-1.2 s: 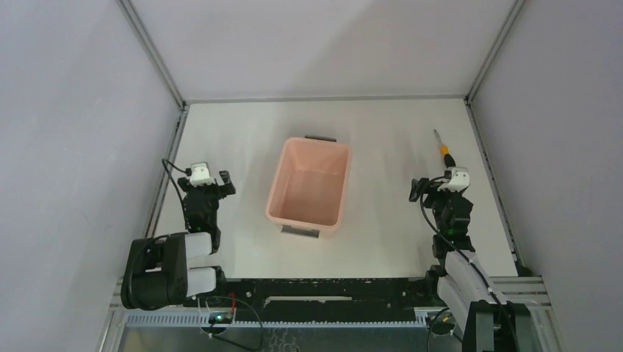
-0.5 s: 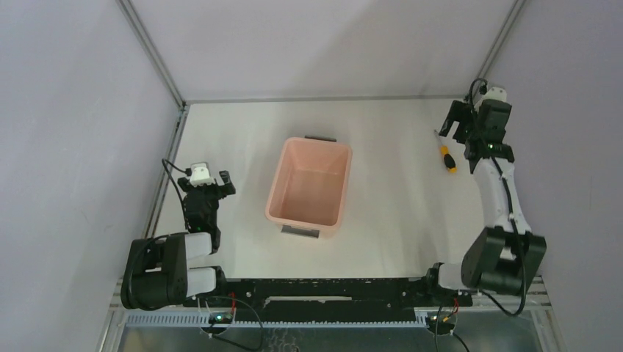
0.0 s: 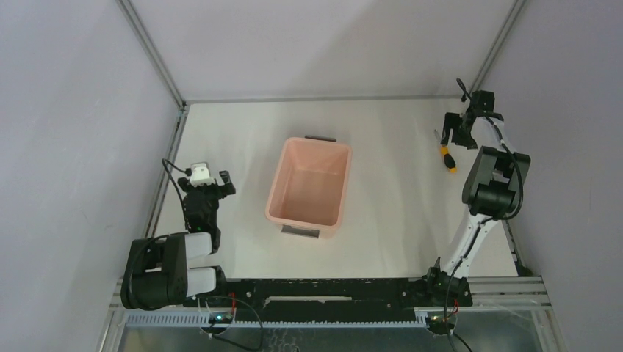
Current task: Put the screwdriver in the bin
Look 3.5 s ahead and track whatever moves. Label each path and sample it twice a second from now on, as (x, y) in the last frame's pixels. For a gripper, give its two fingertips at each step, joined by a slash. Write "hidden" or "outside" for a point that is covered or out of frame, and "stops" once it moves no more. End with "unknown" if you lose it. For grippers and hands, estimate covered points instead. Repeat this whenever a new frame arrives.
yellow and black screwdriver: (445, 152) (446, 151) (450, 147) (421, 138) (338, 154) (314, 186) (318, 197) (317, 197)
right gripper: (444, 144)/(468, 148) (441, 154)/(459, 156) (444, 153)/(453, 154) (415, 145)/(424, 147) (334, 160)/(344, 161) (306, 188)/(322, 189) (302, 187)/(328, 188) (297, 169)/(322, 170)

